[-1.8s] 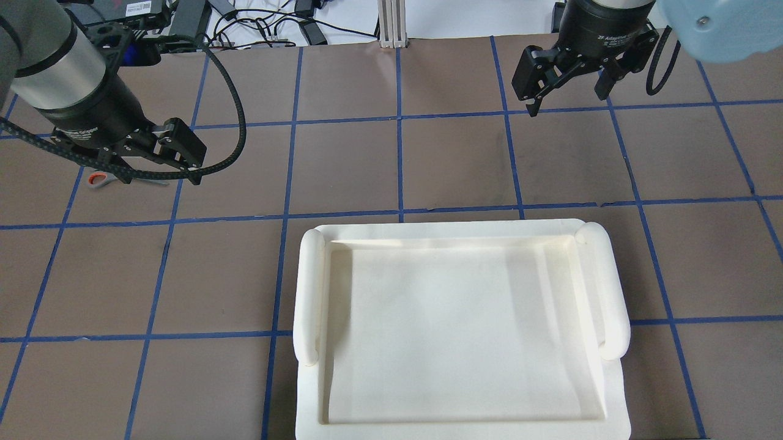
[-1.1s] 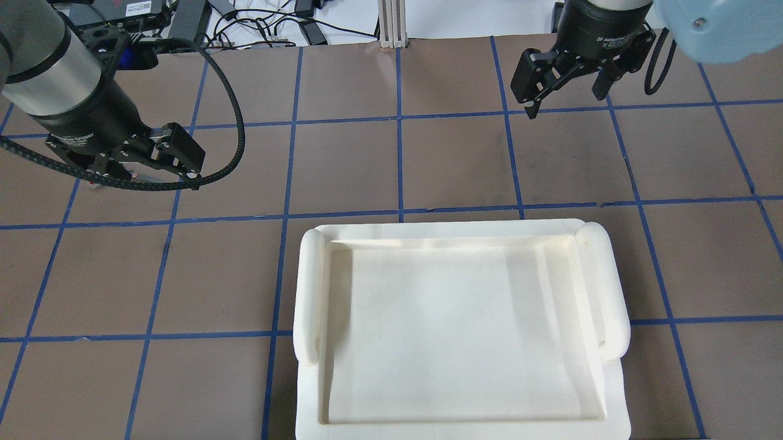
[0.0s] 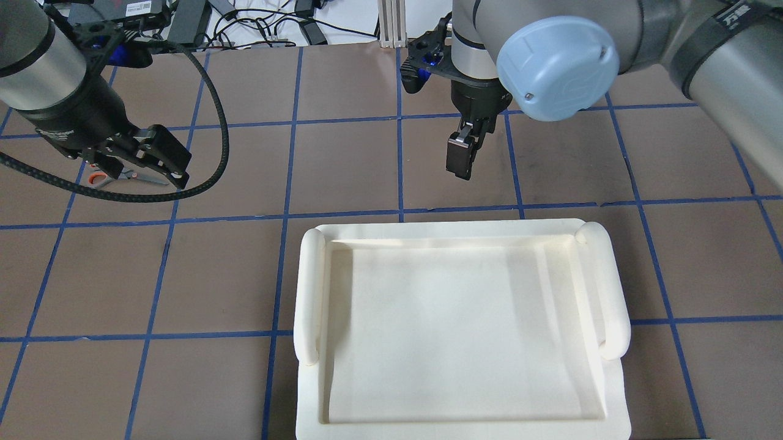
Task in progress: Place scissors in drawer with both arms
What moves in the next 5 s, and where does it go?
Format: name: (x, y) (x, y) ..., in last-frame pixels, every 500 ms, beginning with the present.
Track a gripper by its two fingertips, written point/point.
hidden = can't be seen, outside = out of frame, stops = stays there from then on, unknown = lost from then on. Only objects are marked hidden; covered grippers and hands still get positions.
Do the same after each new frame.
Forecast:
robot's left gripper: (123, 174)/(181, 184) (79, 165)/(114, 195) (62, 151)/(80, 189) (71, 148)/(76, 187) (88, 152)/(89, 189) (107, 155)/(106, 190) (118, 149)/(114, 184) (130, 154)/(124, 186) (132, 162)/(128, 183) (131, 167)/(129, 178) (124, 156)/(121, 168)
robot's right gripper: (463, 177)/(485, 134) (454, 197)/(461, 155) (449, 211)/(450, 171) (445, 226)/(443, 189) (439, 233)/(437, 196) (438, 243)/(435, 206) stops

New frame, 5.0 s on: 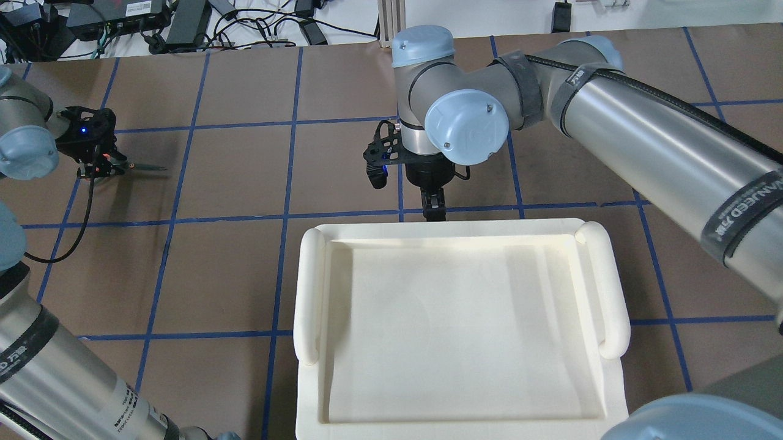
orange-handled scissors: (122, 165) (117, 142) (119, 122) (121, 110) stops
wooden drawer with white handle: hidden hidden (436, 262) (435, 257) (434, 248) (434, 240) (433, 230) (431, 223) (429, 217) (428, 206) (428, 204)
cabinet with white tray top: (460, 331) (460, 331) (459, 329) (457, 319) (456, 314) (457, 316) (459, 323) (458, 321) (456, 313) (460, 330) (460, 331)
robot's left gripper: (124, 156)/(122, 168) (123, 140)/(120, 153) (124, 117)/(121, 131) (127, 104)/(124, 119) stops
robot's right gripper: (437, 245)/(433, 211) (434, 238)/(430, 203) (434, 228)/(428, 192) (432, 215)/(427, 180) (430, 207)/(426, 173) (432, 199)/(428, 166) (431, 188)/(427, 156) (428, 183)/(424, 151) (425, 177)/(421, 145) (424, 166)/(421, 134) (424, 163)/(421, 131)

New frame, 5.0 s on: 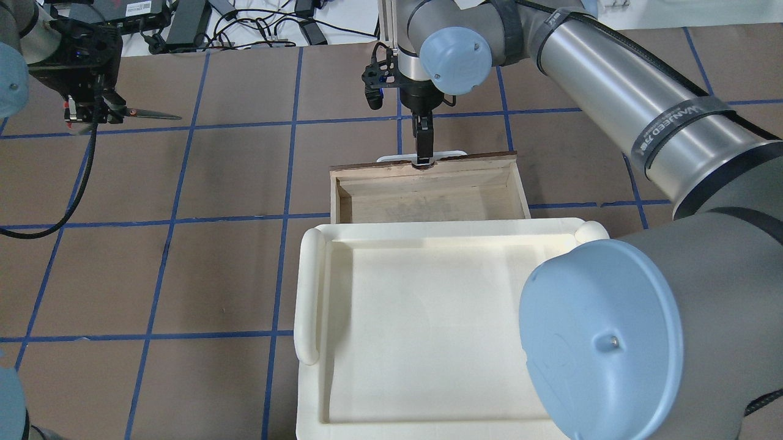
orange-handled scissors: (119, 111) (125, 108) (152, 107) (182, 107) (230, 112) (302, 132) (362, 166) (389, 187) (394, 201) (390, 214) (390, 214)
robot's left gripper: (125, 108)/(122, 123) (130, 105)/(127, 121) (149, 98)/(147, 114) (183, 100)/(180, 115) (230, 105)/(227, 121) (311, 123)/(309, 139) (377, 157)/(376, 173) (393, 187)/(393, 204) (397, 195)/(396, 211) (398, 190)/(398, 215) (389, 154)/(400, 201)
robot's right gripper: (424, 163)/(421, 131) (427, 160)/(425, 129) (427, 158)/(425, 127) (424, 141)/(425, 106) (462, 110)/(474, 69) (519, 116)/(546, 73) (550, 117)/(596, 79) (558, 111)/(611, 79) (567, 106)/(622, 74) stops

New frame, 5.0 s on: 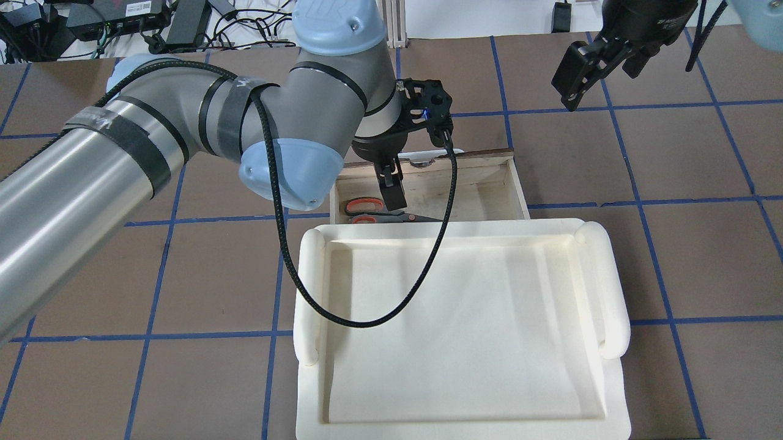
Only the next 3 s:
robot's left gripper: (389, 155)/(400, 202) (313, 93)/(352, 127) (231, 88)/(284, 97) (172, 123)/(228, 115) (162, 140)/(220, 129) (179, 148)/(239, 136) (179, 160)/(240, 149)

